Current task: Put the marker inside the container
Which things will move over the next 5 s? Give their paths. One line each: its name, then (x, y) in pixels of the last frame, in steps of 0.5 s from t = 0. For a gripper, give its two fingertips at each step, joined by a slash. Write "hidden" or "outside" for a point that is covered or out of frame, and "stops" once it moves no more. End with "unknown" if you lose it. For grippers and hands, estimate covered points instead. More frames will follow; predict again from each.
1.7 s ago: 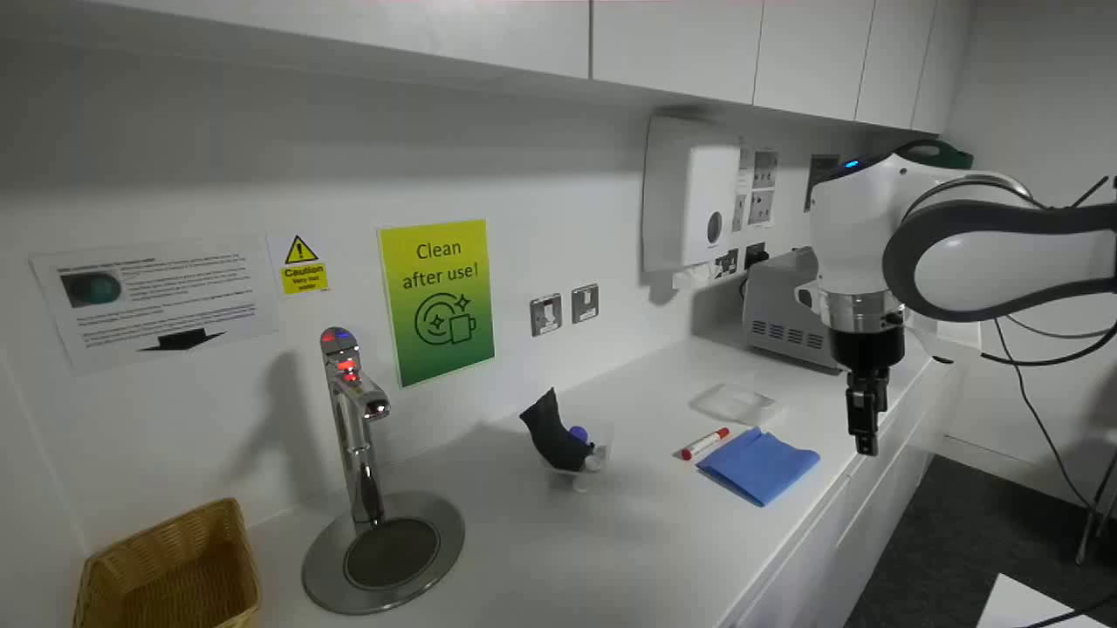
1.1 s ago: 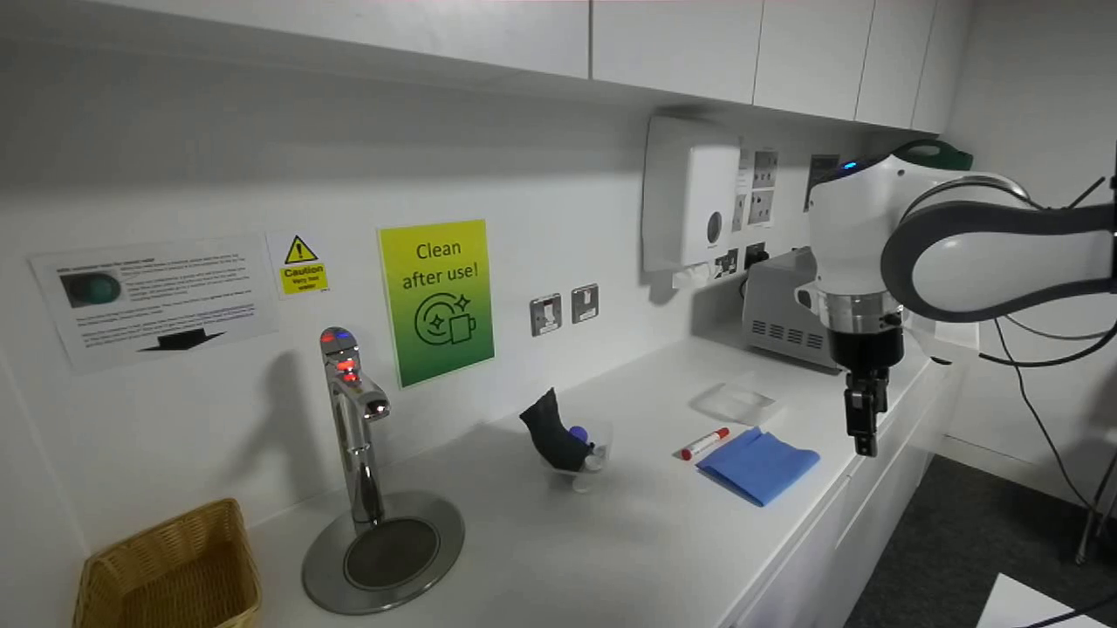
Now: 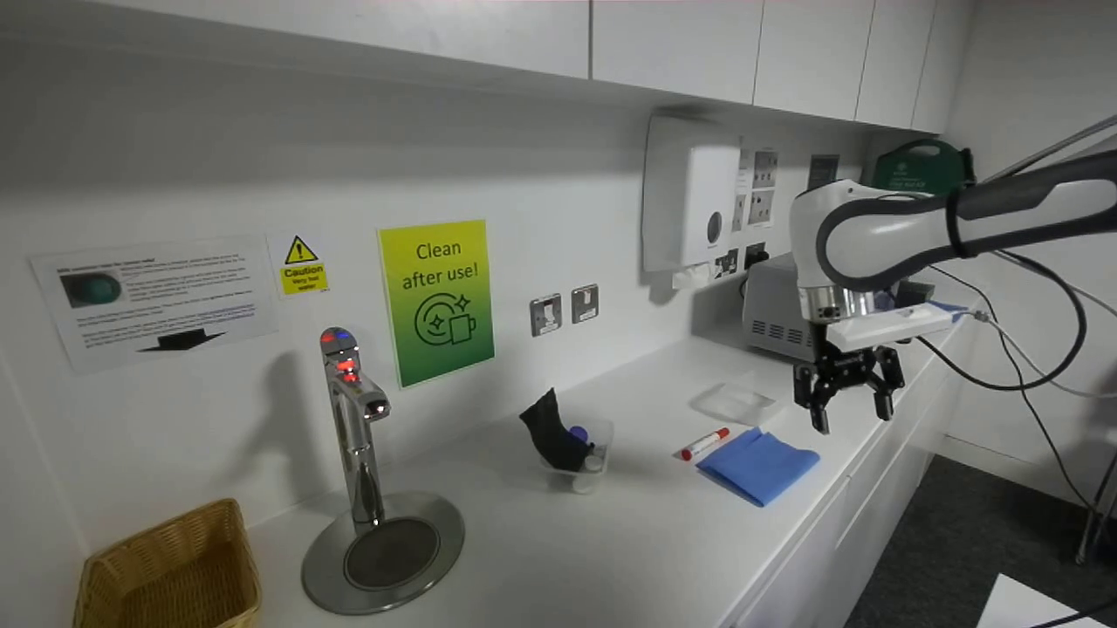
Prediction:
gripper: (880, 418)/(824, 431) (864, 400)/(803, 405) (854, 401)/(793, 401) (813, 400)/(762, 388) (767, 389)/(730, 370) (750, 396)/(713, 378) (750, 396)/(714, 378) (742, 419)/(705, 402) (729, 428)/(694, 412) (716, 432)/(682, 417) (704, 434)/(671, 419)

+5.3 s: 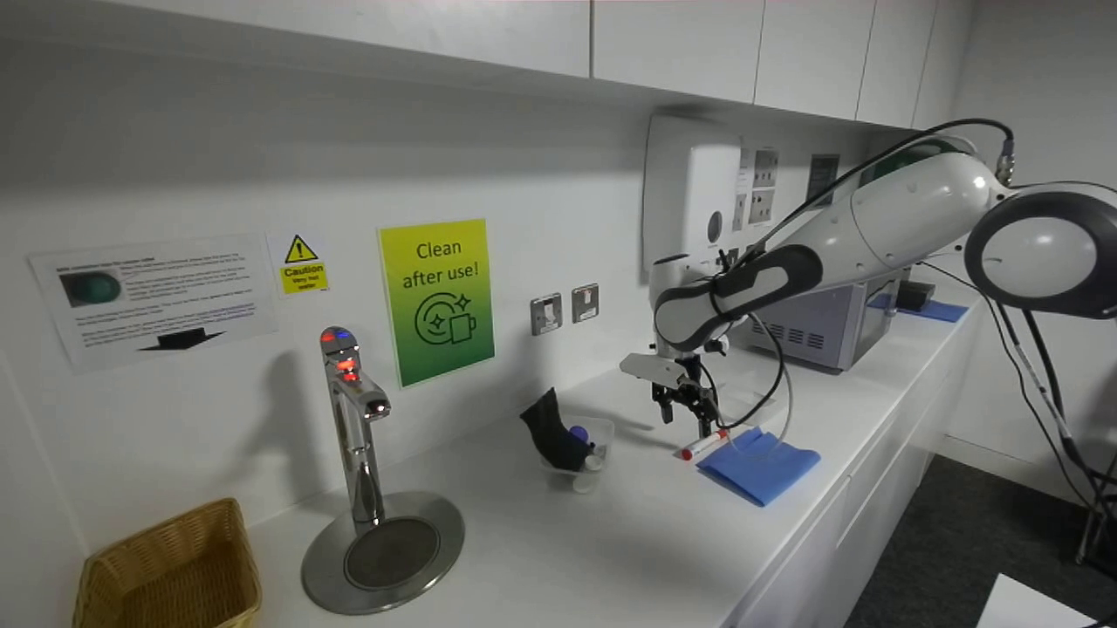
white marker with red cap: (703, 443) (703, 443) (703, 443) (703, 443) (703, 443) (704, 442) (708, 434) (712, 414) (714, 402) (723, 397) (739, 400)
gripper: (703, 437)/(669, 423) (701, 441)/(666, 427) (700, 449)/(663, 435) (701, 456)/(664, 442) (701, 457)/(671, 446) (694, 455)/(685, 451) (701, 448)/(692, 445) (702, 427)/(693, 423) (704, 418)/(695, 414) (710, 410)/(702, 406) (730, 414)/(721, 410)

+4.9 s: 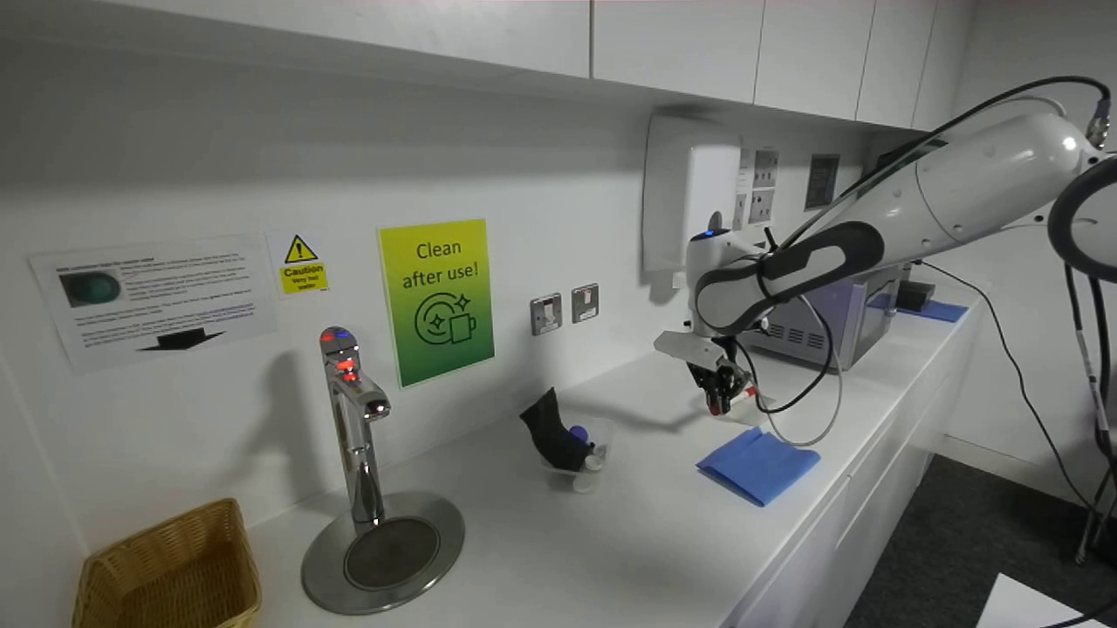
white marker with red cap: (733, 399) (757, 401) (777, 390) (792, 375) (781, 373) (769, 372) (758, 374) (753, 378) (748, 381) (744, 389) (741, 403)
gripper: (723, 412)/(714, 408) (746, 413)/(737, 409) (764, 402)/(756, 398) (776, 385)/(769, 380) (770, 382)/(763, 377) (759, 382)/(751, 378) (749, 384)/(741, 380) (740, 390)/(731, 386) (737, 394)/(728, 390) (736, 397)/(727, 393) (744, 400)/(717, 389)

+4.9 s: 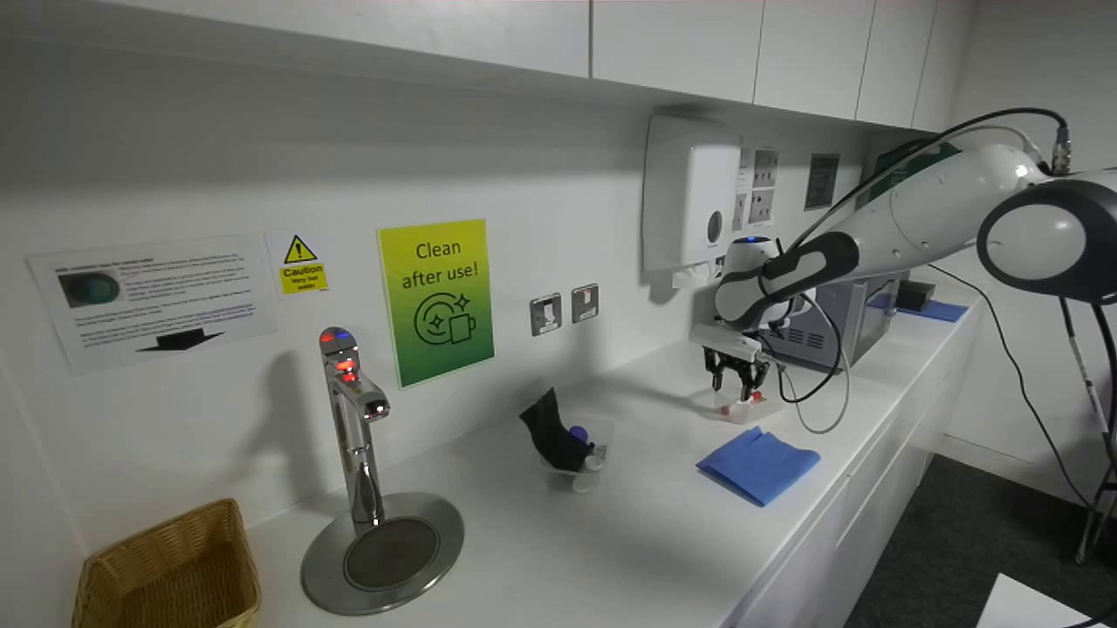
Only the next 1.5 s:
gripper: (743, 400)/(718, 390) (747, 395)/(710, 380) (733, 382)/(696, 368) (721, 389)/(679, 382)

